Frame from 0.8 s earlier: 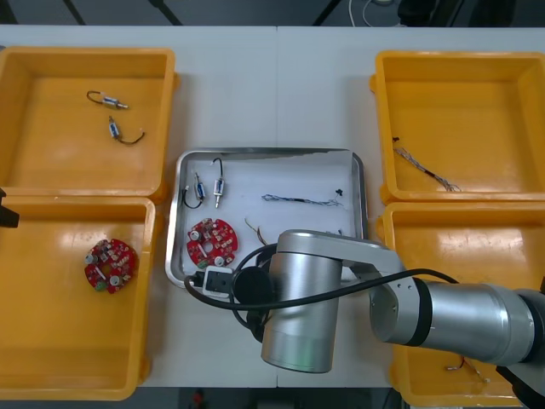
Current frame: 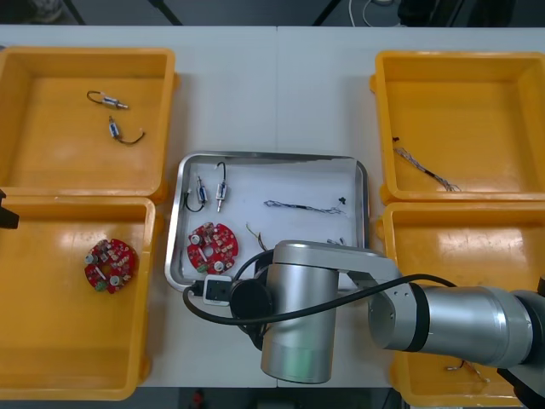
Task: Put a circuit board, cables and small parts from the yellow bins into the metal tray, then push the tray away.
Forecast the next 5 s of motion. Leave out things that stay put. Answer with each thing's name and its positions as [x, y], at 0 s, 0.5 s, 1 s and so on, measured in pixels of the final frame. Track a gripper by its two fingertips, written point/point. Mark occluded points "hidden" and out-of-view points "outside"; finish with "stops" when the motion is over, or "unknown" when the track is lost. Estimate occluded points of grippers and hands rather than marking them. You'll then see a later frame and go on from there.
metal tray with parts: [267, 224] [266, 211] [261, 186] [269, 150] [272, 126] [272, 106] [274, 93] [276, 86] stops
robot's right gripper: [267, 297]/[267, 288] [266, 282]/[266, 273] [264, 249]/[264, 242] [277, 205]/[277, 199] [276, 181]/[276, 175] [274, 159]/[274, 153] [276, 146]/[276, 140] [278, 142]/[279, 132] [273, 146]/[278, 119] [295, 177]/[308, 151] [312, 167]/[330, 140]

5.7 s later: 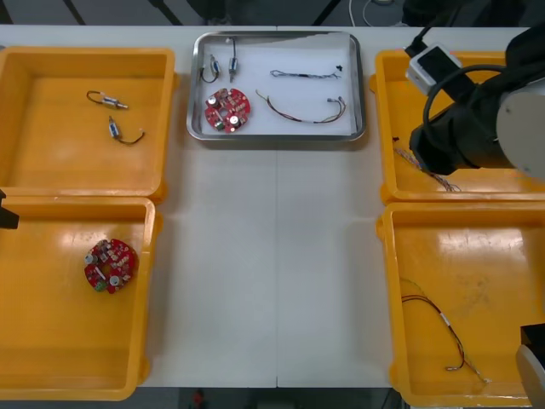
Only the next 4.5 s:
robot's right gripper: [414, 148]/[441, 130] [474, 172]/[505, 155] [509, 197]/[543, 182] [521, 217]/outside [513, 266]/[535, 259] [506, 282]/[540, 274] [498, 284]/[533, 282] [490, 278]/[524, 281] stops

